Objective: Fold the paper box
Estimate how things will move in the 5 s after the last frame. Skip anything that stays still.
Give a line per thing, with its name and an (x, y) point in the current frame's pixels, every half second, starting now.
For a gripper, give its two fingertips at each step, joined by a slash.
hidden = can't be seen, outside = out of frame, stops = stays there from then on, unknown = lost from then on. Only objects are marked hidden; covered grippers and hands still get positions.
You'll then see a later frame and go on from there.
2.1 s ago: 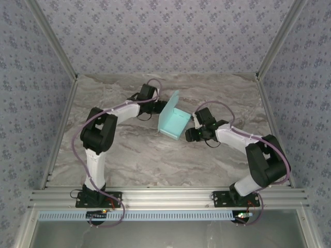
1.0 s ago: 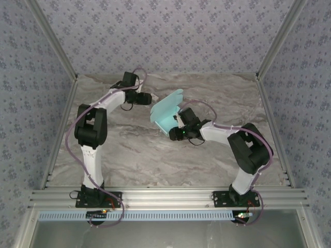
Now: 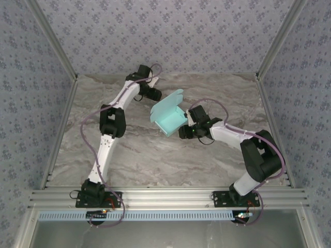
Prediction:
robot's left gripper: (148, 95)/(158, 98) (148, 96)/(155, 98) (141, 99)/(148, 100) (121, 94)/(130, 95) (164, 114)/(173, 119) (170, 119)/(178, 125) (169, 118)/(177, 124) (169, 117)/(178, 123) (169, 115)/(179, 121) (135, 117)/(147, 119) (128, 118)/(140, 117)
robot's right gripper: (181, 134)/(189, 133) (181, 134)/(189, 133) (182, 134)/(189, 133) (184, 129)/(193, 128) (202, 121)/(211, 122) (206, 128)/(215, 128) (205, 128)/(214, 129) (205, 128)/(214, 129) (194, 120)/(203, 121) (182, 113)/(190, 113) (177, 123)/(185, 123)

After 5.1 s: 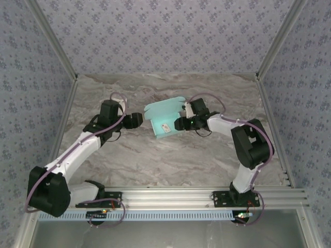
teal paper box: (166, 119) (166, 119) (166, 119) (166, 117) (166, 116) (166, 115) (165, 115) (166, 115) (166, 114) stops
robot's left gripper: (129, 117)/(141, 117) (134, 115)/(146, 116) (141, 113)/(151, 116) (147, 109)/(151, 111) (150, 110)/(150, 111) (150, 109)/(150, 109) (148, 107)/(149, 107) (148, 107)/(150, 107) (149, 108)/(150, 108) stops
robot's right gripper: (176, 125)/(184, 125) (184, 113)/(193, 111) (180, 107)/(187, 102) (180, 106)/(183, 104) (180, 104)/(180, 104) (180, 105)/(180, 105) (180, 106)/(180, 106) (180, 106)/(180, 106) (180, 106)/(180, 106) (179, 102)/(180, 102) (181, 103)/(181, 103)

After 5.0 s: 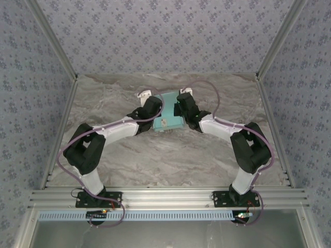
teal paper box: (167, 112) (169, 115) (168, 119) (167, 122) (167, 124) (166, 125) (165, 127) (167, 127) (169, 124) stops
robot's left gripper: (150, 105)/(151, 105) (152, 110)/(152, 110) (152, 113)/(152, 113) (150, 116)/(150, 116) (149, 120)/(150, 120) (146, 125)/(149, 125) (141, 129)/(150, 128) (138, 131)/(153, 132) (138, 130)/(155, 134) (136, 107)/(154, 108) (145, 112)/(161, 113)
robot's right gripper: (181, 103)/(181, 103) (182, 109)/(183, 109) (182, 113)/(182, 113) (180, 116)/(181, 116) (180, 121)/(180, 121) (180, 125)/(180, 125) (180, 125)/(181, 125) (183, 125)/(183, 125) stops

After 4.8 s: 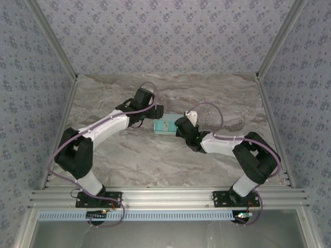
robot's left gripper: (143, 108)/(159, 110) (144, 115)/(160, 117) (145, 117)/(160, 119) (146, 119)/(161, 121) (146, 119)/(162, 121) (145, 117)/(160, 119) (141, 127)/(156, 127) (142, 129)/(157, 129) (142, 128)/(158, 129) (142, 127)/(158, 129) (143, 122)/(159, 124)
robot's right gripper: (184, 125)/(185, 125) (185, 125)/(185, 125) (182, 127)/(187, 126) (182, 122)/(191, 120) (182, 110)/(192, 109) (181, 115)/(189, 114) (181, 120)/(189, 119) (181, 124)/(189, 123) (181, 123)/(189, 122) stops

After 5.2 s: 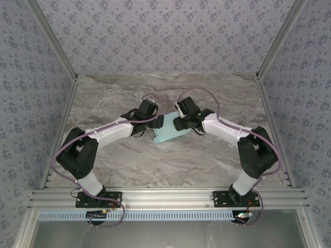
robot's left gripper: (143, 117)/(159, 119) (146, 112)/(161, 113) (157, 120)/(168, 122) (156, 124)/(167, 125) (158, 122)/(166, 123) (158, 125)/(163, 124) (156, 124)/(162, 123) (157, 125)/(163, 124) (161, 129)/(168, 128) (154, 128)/(165, 127) (157, 128)/(171, 134)
robot's right gripper: (178, 123)/(187, 120) (183, 132)/(199, 127) (185, 133)/(199, 130) (182, 133)/(193, 134) (183, 136)/(188, 138) (181, 135)/(184, 136) (181, 129)/(181, 130) (179, 124)/(180, 124) (177, 123)/(178, 123) stops

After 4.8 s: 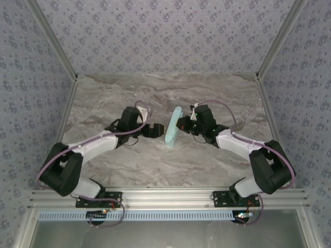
teal paper box: (174, 128) (174, 128) (174, 128) (174, 127) (173, 126) (172, 128) (170, 129) (169, 135) stops
robot's left gripper: (150, 127)/(164, 128) (161, 129)/(176, 137) (164, 131)/(176, 138) (167, 130)/(175, 135) (167, 129)/(172, 133) (162, 128)/(167, 133) (160, 128)/(162, 134) (158, 134)/(159, 140) stops
robot's right gripper: (177, 123)/(177, 123) (177, 123)/(177, 123) (177, 123)/(177, 123) (177, 123)/(177, 123) (182, 119)/(187, 121) (194, 109)/(202, 108) (191, 114)/(198, 109) (186, 124)/(190, 116) (186, 129)/(189, 122) (185, 127)/(186, 125) (184, 124)/(185, 123)

